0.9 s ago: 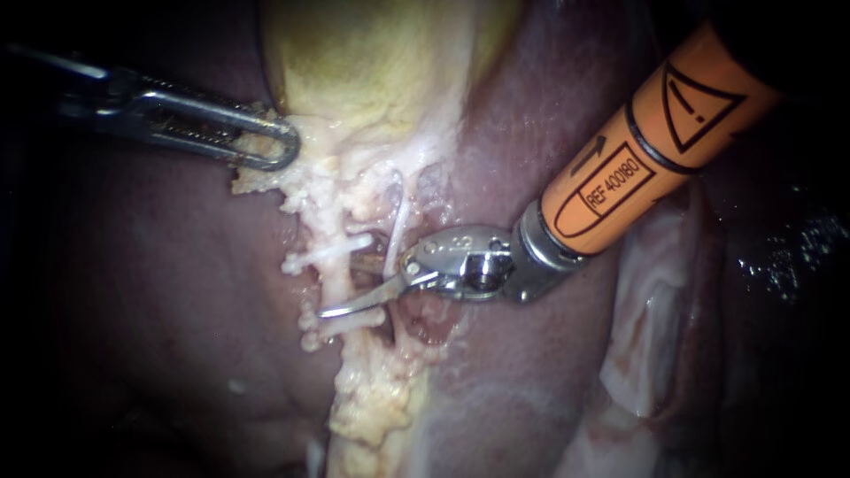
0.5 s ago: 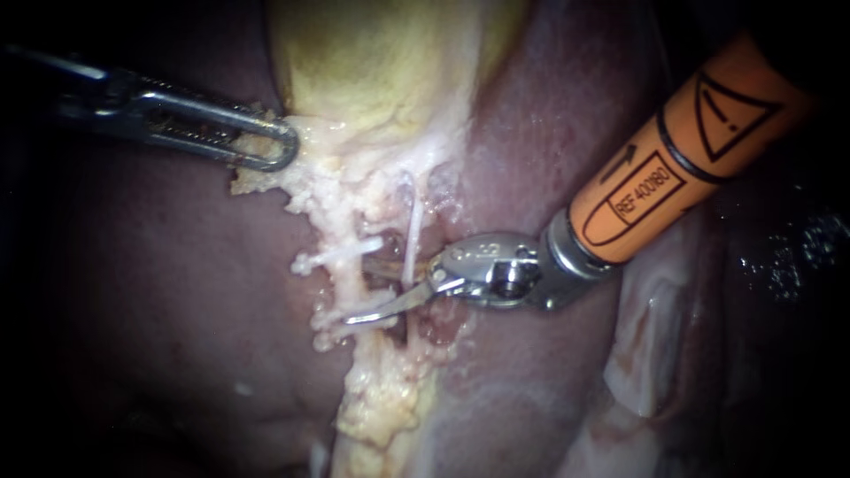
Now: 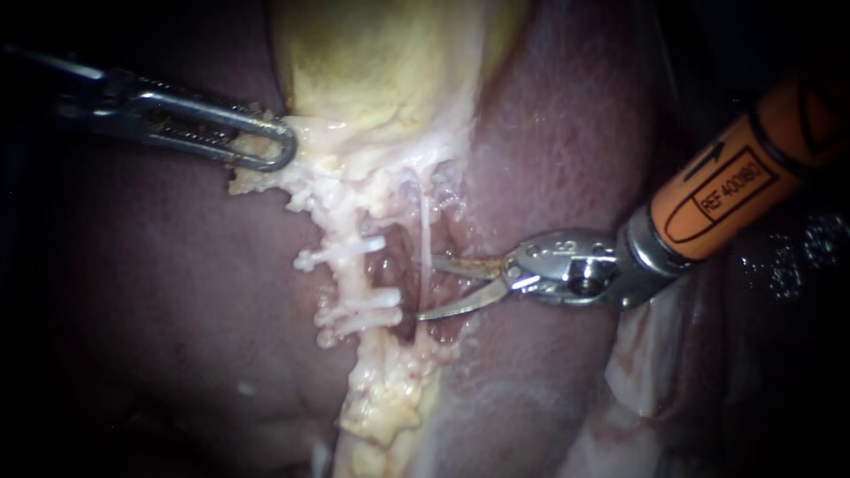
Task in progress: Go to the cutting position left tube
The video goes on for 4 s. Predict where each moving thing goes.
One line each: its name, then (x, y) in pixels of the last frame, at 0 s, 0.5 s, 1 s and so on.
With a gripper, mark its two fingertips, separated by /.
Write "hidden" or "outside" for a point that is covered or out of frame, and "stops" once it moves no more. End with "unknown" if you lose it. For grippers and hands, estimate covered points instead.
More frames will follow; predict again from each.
pale tube with white clips: (353, 279) (352, 279) (353, 280) (350, 281) (346, 281) (341, 280) (335, 281) (328, 289) (329, 292)
right gripper (scissors): (422, 258)/(417, 317) (440, 255)/(448, 319) (406, 263)/(414, 328) (372, 270)/(378, 334) (338, 277)/(341, 340) (299, 276)/(304, 338) (269, 272)/(275, 333) (256, 282)/(261, 347) (254, 285)/(260, 356)

